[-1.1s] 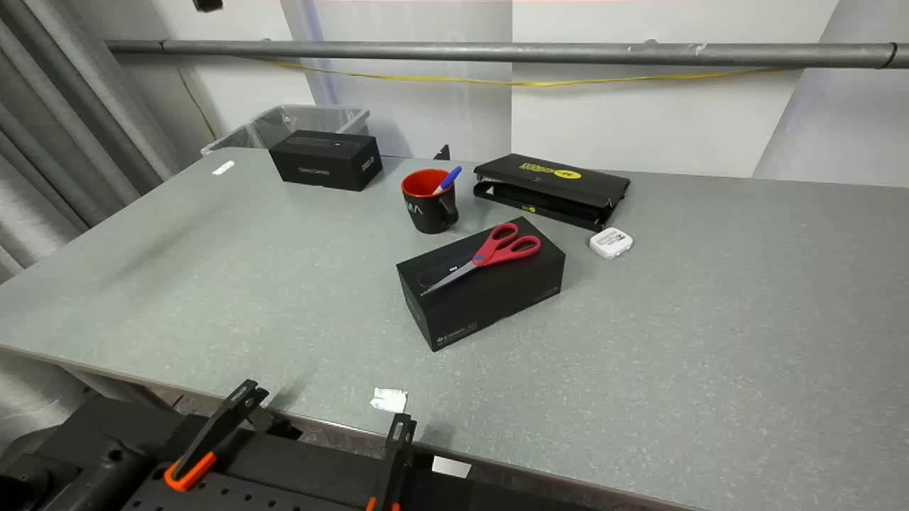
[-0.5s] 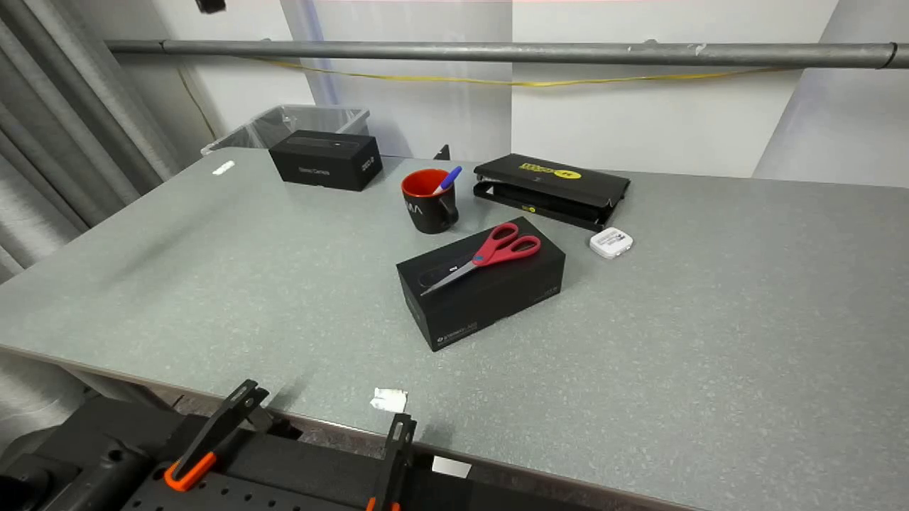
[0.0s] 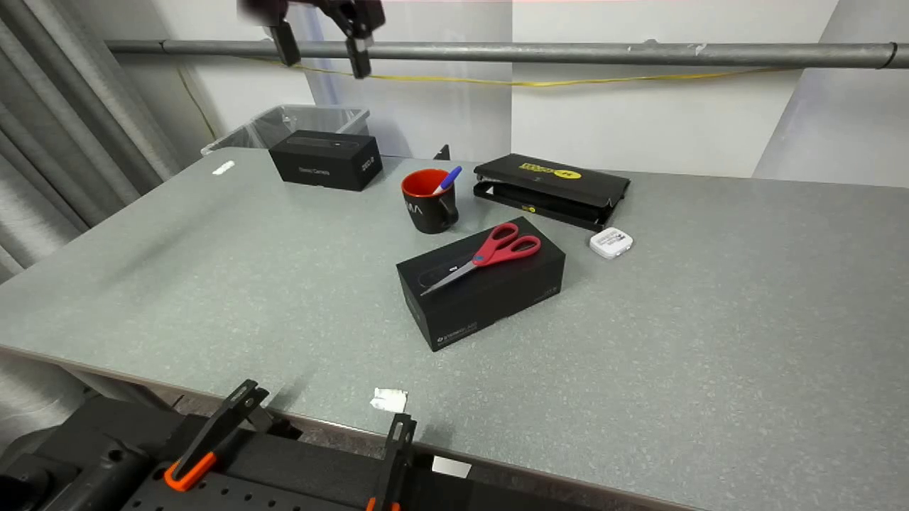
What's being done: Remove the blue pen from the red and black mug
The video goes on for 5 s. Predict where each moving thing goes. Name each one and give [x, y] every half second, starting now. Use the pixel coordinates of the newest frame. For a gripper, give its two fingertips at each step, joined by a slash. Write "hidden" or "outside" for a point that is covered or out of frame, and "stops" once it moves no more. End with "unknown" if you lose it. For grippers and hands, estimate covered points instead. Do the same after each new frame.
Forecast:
gripper: [365, 75]/[301, 65] [397, 98]/[336, 86] [423, 110]/[366, 97] [480, 142]/[431, 128] [486, 148]/[438, 134] [484, 169]/[436, 154] [486, 185]/[439, 170] [477, 178]/[431, 164] [467, 175]/[434, 165] [463, 170]/[454, 167] [456, 159]/[449, 157]

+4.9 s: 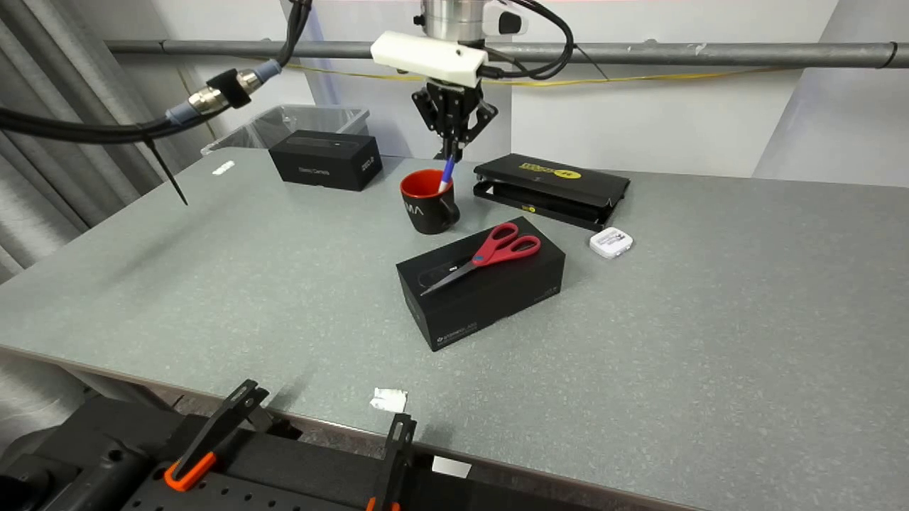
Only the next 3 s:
blue and white marker pen: [442, 186] [425, 157] [369, 143] [355, 209] [374, 251] [357, 263] [344, 265]
gripper: [458, 161]/[451, 159] [436, 120]/[429, 119] [378, 99]/[368, 98] [355, 190]/[347, 189] [381, 212]/[374, 213] [392, 209]/[363, 213] [401, 203]/[350, 210]

